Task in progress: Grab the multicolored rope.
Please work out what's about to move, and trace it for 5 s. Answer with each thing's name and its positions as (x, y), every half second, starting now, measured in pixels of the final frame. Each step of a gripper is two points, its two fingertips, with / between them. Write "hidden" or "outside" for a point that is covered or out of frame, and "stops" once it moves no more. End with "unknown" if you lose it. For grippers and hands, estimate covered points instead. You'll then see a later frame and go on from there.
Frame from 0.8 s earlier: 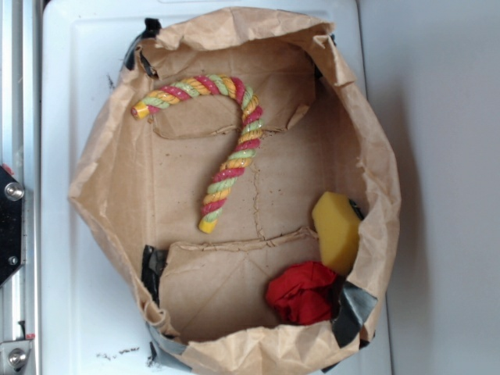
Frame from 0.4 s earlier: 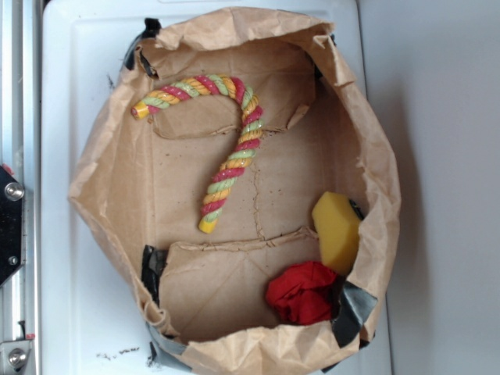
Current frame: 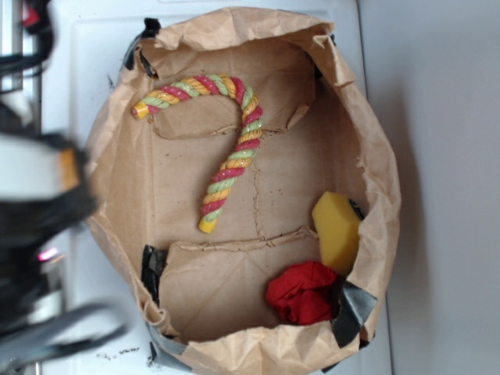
multicolored twisted rope: (241, 131) (241, 131) (241, 131) (241, 131) (241, 131) (241, 131) (241, 131) (241, 131) (241, 131) (244, 135) (250, 140)
black robot gripper: outside outside (180, 159)/(236, 133) (219, 154)/(275, 129) (248, 141)/(305, 119) (248, 141)/(304, 119) (248, 141)/(305, 119) (242, 144)/(296, 123) (231, 148)/(281, 130) (243, 153)/(282, 139) (252, 158)/(278, 150)

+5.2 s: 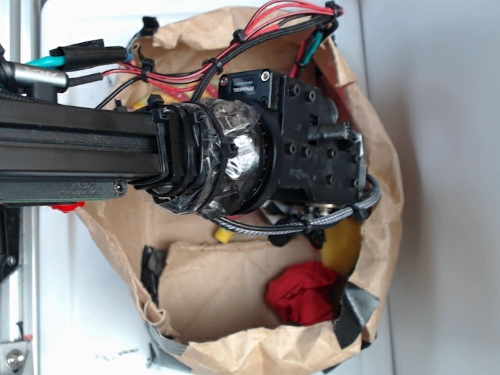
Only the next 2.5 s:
multicolored twisted rope: (252, 142) (254, 126) (251, 90) (217, 107) (210, 114) (211, 114)
black robot gripper: (256, 160)/(276, 154) (258, 145)/(279, 138) (256, 112)/(281, 104) (216, 132)/(248, 128) (206, 138)/(245, 137) (206, 139)/(246, 137)

